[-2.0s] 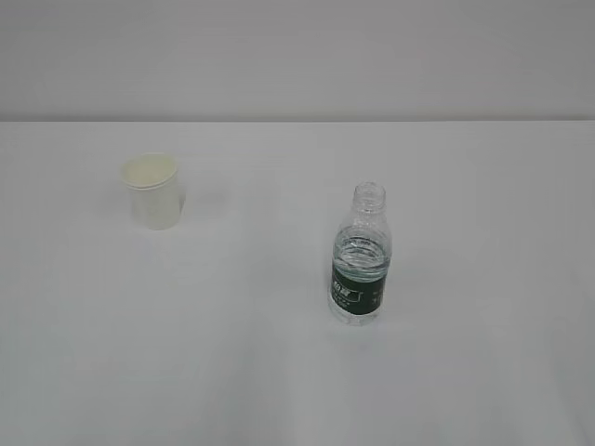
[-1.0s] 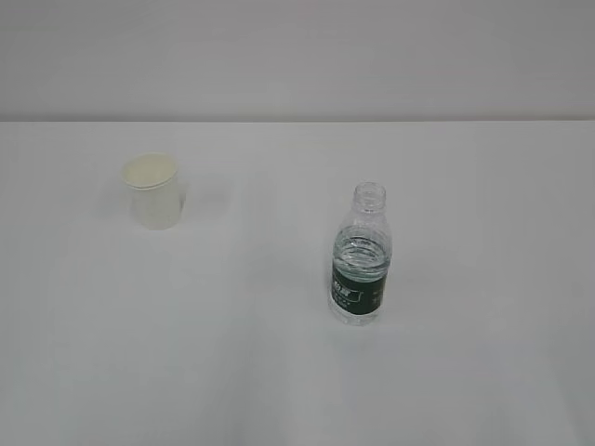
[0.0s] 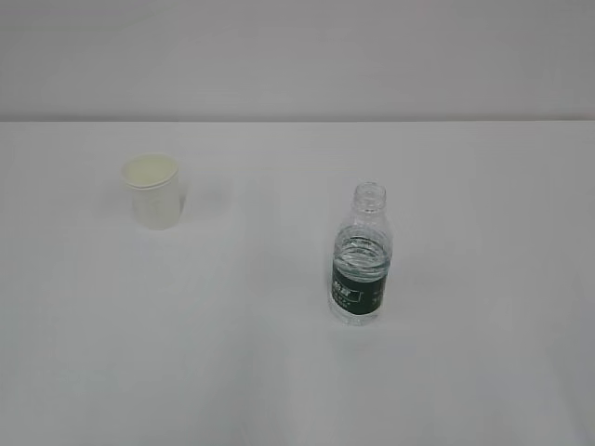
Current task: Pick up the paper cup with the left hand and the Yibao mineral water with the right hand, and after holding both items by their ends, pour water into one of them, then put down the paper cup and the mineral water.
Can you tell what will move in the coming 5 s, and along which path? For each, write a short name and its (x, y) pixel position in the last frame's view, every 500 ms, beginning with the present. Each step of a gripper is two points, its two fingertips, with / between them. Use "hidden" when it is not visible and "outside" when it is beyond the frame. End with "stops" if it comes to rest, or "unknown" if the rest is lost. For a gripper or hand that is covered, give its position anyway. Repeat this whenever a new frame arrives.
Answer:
robot's right gripper: outside outside outside outside outside outside outside outside (576, 162)/outside (555, 191)/outside (535, 278)/(592, 261)

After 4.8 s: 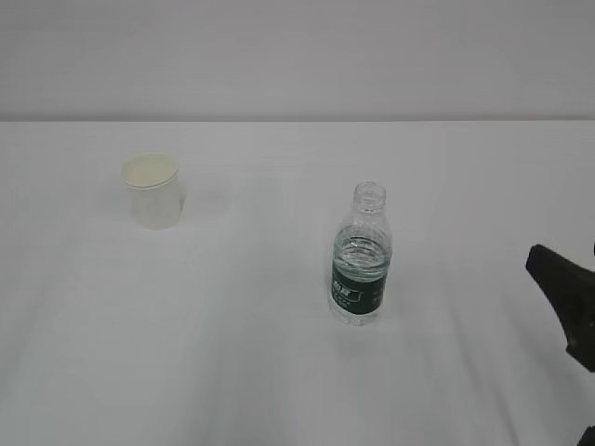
robot's right gripper: (537, 254)/outside (524, 283)/(580, 262) (495, 301)/(546, 281) (460, 359)/(504, 337) (449, 327)/(492, 304) (432, 306)/(481, 274) (409, 311)/(455, 275) (392, 313)/(433, 274) (377, 293)/(417, 254) (365, 287)/(401, 245) (358, 310)/(391, 268)

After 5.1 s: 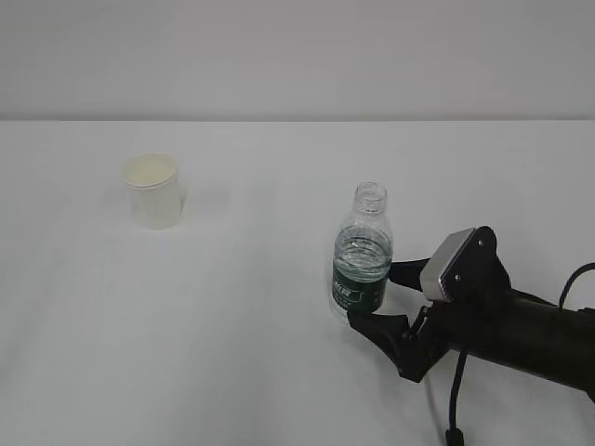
robot's right gripper: (355, 314)/(387, 272) (349, 308)/(382, 268) (346, 298)/(379, 259) (340, 289)/(372, 251) (333, 300)/(363, 264) (326, 293)/(355, 258) (324, 292)/(351, 258) (324, 290)/(348, 260) (325, 288)/(346, 262) (325, 288)/(345, 263) (324, 289)/(342, 266)

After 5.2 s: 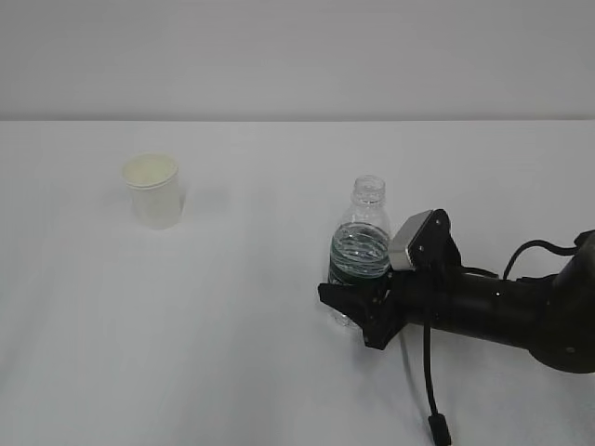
clear water bottle with green label: (359, 255) (359, 239) (359, 223) (362, 202) (373, 176) (391, 139) (413, 108) (436, 74) (472, 55) (506, 53) (520, 45)
robot's right gripper: (324, 289)/(342, 266) (325, 271)/(343, 247) (322, 264)/(339, 238) (324, 246)/(341, 218) (331, 225)/(349, 196) (349, 192)/(370, 163) (363, 168)/(387, 140) (379, 138)/(406, 106) (406, 122)/(435, 88) (442, 120)/(477, 87) (452, 118)/(487, 88)

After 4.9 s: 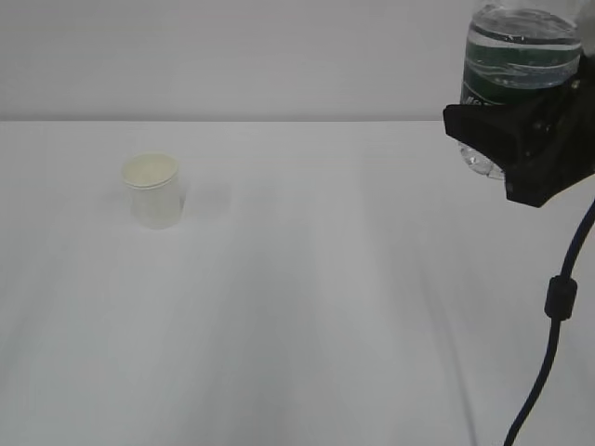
clear water bottle with green label: (520, 46) (522, 41) (544, 46) (575, 69) (587, 99) (584, 126) (581, 150) (578, 146) stops
robot's right gripper: (452, 119)/(486, 88) (450, 113)/(485, 86) (457, 111)/(493, 90) (507, 128)/(545, 113) (517, 169)/(553, 154) (517, 194)/(554, 179) (517, 193)/(553, 177) (514, 190)/(550, 173) stops

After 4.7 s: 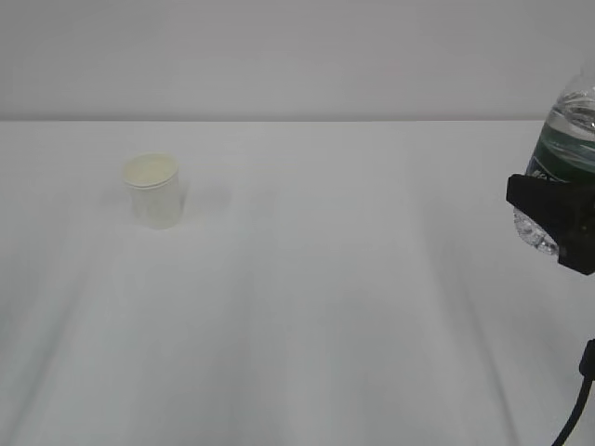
clear water bottle with green label: (576, 144) (576, 146) (575, 148) (574, 149) (572, 150) (571, 152) (570, 156) stops
robot's left gripper: outside outside/(3, 245) outside/(36, 251) (13, 248)/(61, 257) (43, 250)/(87, 261) (58, 249)/(100, 259) (61, 267)/(108, 279) (64, 268)/(110, 280) (74, 247)/(126, 261) (95, 240)/(144, 254) (109, 236)/(156, 248)
robot's right gripper: (513, 188)/(549, 171) (513, 188)/(549, 171) (511, 191)/(547, 173) (511, 192)/(546, 174) (510, 194)/(545, 175) (508, 196)/(543, 177) (506, 200)/(541, 180) stops

